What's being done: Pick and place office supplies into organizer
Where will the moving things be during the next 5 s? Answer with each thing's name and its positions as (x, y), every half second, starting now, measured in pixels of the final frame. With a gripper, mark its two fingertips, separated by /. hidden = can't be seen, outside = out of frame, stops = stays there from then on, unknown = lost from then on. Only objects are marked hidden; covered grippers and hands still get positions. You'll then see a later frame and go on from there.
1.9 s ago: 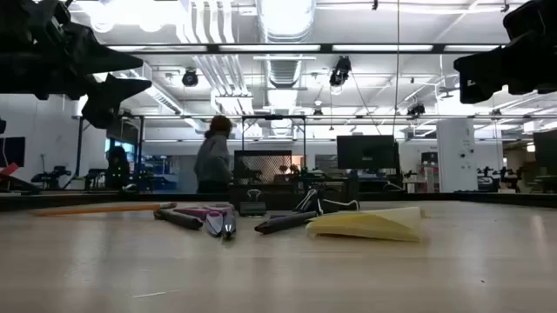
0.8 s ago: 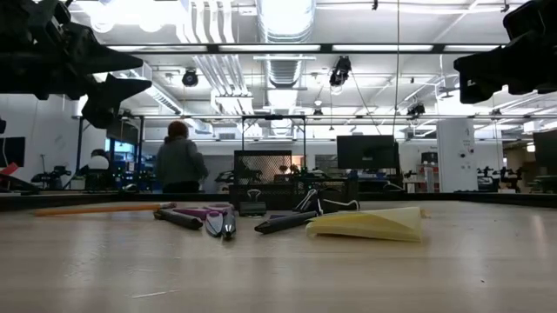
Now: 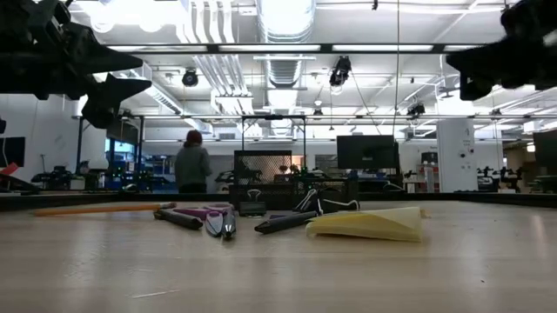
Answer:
yellow sticky note pad: (369, 224) (369, 224) (369, 224) (369, 224) (369, 224) (370, 223) (338, 216) (339, 171) (347, 124) (327, 162) (325, 191)
dark grey marker: (286, 222) (286, 222) (286, 222) (286, 222) (286, 222) (286, 222) (276, 221) stops
robot's right gripper: (446, 58)/(446, 59) (443, 88)/(443, 89) (381, 37)/(382, 37) (474, 119)/(489, 128) (362, 198)/(450, 238) (364, 205)/(429, 229) (374, 223)/(392, 229) (360, 112)/(361, 112) (352, 105)/(353, 105) (323, 148)/(324, 148) (333, 173)/(338, 174)

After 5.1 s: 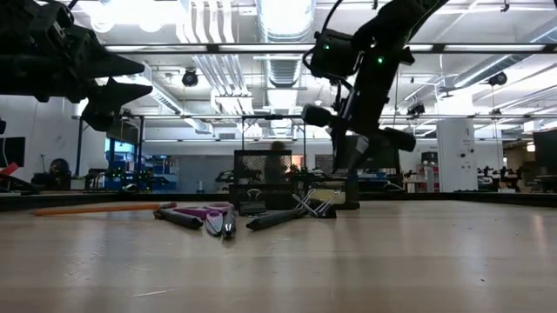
black binder clip: (326, 207) (326, 207) (326, 207) (326, 207) (326, 207) (325, 207) (310, 183) (284, 155) (269, 177) (265, 197) (265, 197)
robot's right gripper: (334, 174)/(345, 178) (326, 171)/(349, 183) (319, 184)/(345, 199) (315, 199)/(338, 210) (322, 201)/(343, 211) (328, 203)/(341, 209) (304, 176)/(305, 176) (278, 129)/(279, 129) (265, 174)/(266, 174) (280, 162)/(297, 167) (302, 183)/(324, 190)

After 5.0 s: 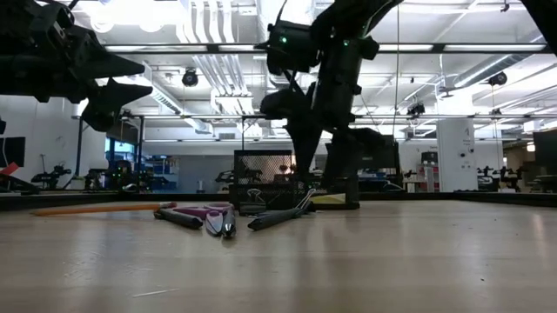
orange pencil: (104, 210) (104, 210) (104, 210) (104, 210) (104, 210) (104, 210) (104, 210) (110, 196) (210, 30) (250, 60) (260, 115)
robot's left gripper: (146, 96)/(139, 80) (147, 53)/(139, 31) (144, 31)/(138, 10) (133, 93)/(124, 78) (141, 160)/(128, 155) (143, 189)/(127, 188) (152, 210)/(140, 212) (169, 180)/(168, 180) outside (262, 21)/(262, 21) (272, 78)/(272, 77)
robot's right gripper: (302, 183)/(324, 190) (297, 194)/(318, 202) (300, 197)/(320, 205) (300, 194)/(315, 201) (298, 193)/(316, 201) (298, 193)/(316, 201) (299, 194)/(316, 201) (295, 168)/(310, 176) (312, 57)/(324, 66) (321, 57)/(332, 65) (324, 60)/(335, 67)

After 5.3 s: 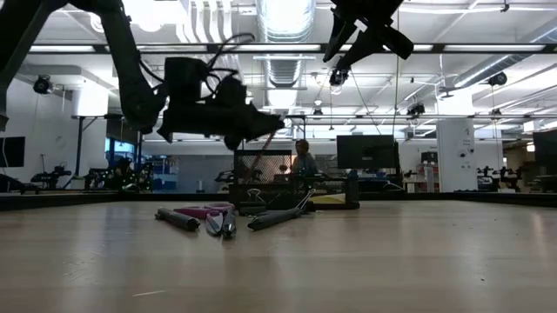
black binder clip: (303, 204) (303, 204) (303, 204) (300, 195) (287, 173) (271, 174) (271, 195) (271, 195) hidden (271, 195) (271, 195)
orange pencil: (262, 152) (270, 160) (275, 164) (275, 164) (275, 164) (275, 164) (275, 164) hidden hidden (275, 164) (275, 164)
robot's left gripper: (277, 123)/(277, 122) (247, 99)/(248, 88) (194, 42)/(188, 25) (185, 40)/(179, 21) (178, 62)/(171, 47) (172, 95)/(168, 84) (182, 136)/(172, 129) (174, 105)/(164, 93) (170, 66)/(160, 52) (172, 73)/(163, 61) (174, 78)/(165, 67)
robot's right gripper: (325, 64)/(336, 71) (324, 141)/(341, 152) (300, 186)/(323, 197) (303, 198)/(312, 201) (281, 134)/(281, 134) (269, 161)/(275, 164) (290, 130)/(298, 134) (257, 185)/(261, 177) (257, 202)/(258, 196) (242, 177)/(242, 177) (246, 162)/(247, 162)

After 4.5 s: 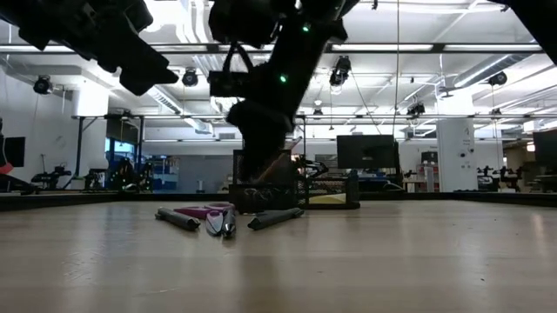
black binder clip: (250, 203) (250, 204) (250, 205) (251, 205) (257, 188) (260, 184) (259, 195) stops
robot's left gripper: (172, 73)/(163, 61) (174, 78)/(165, 67) (175, 88)/(167, 77) (175, 90)/(166, 79) (175, 90)/(166, 80) (176, 94)/(169, 84) (177, 99)/(170, 90) stops
robot's right gripper: (242, 177)/(242, 177) (246, 162)/(247, 162) (245, 201)/(250, 193) (248, 206)/(249, 203) (251, 138)/(251, 138) (258, 177)/(260, 176) (295, 160)/(290, 157) (294, 187)/(274, 184) (284, 194)/(262, 191) (291, 228)/(270, 225) (294, 232)/(292, 232)

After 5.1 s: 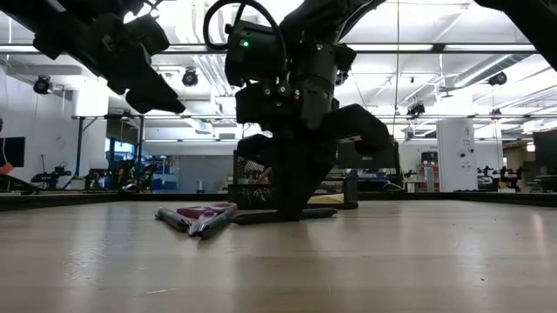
dark grey marker: (284, 216) (266, 154) (284, 133) (289, 134) (284, 150) (281, 163) (283, 167) stops
purple-handled scissors: (204, 217) (191, 217) stops
grey pen with silver tip: (217, 223) (201, 223) stops
black pen: (173, 220) (160, 220) stops
robot's left gripper: (179, 103)/(172, 94) (184, 95)/(178, 86) (183, 90)/(177, 80) (168, 107)/(162, 99) (162, 113)/(155, 106) (160, 117)/(152, 110) (157, 109)/(146, 99) (132, 141)/(120, 127) (129, 112)/(117, 96) (133, 116)/(124, 99) (140, 121)/(134, 107)
robot's right gripper: (294, 232)/(292, 232) (264, 158)/(264, 158) (311, 124)/(311, 124) (293, 131)/(293, 131) (287, 141)/(286, 141) (279, 149)/(274, 143) (266, 118)/(264, 110) (246, 147)/(250, 150) (278, 184)/(268, 181) (275, 186)/(269, 186) (251, 186)/(272, 189)

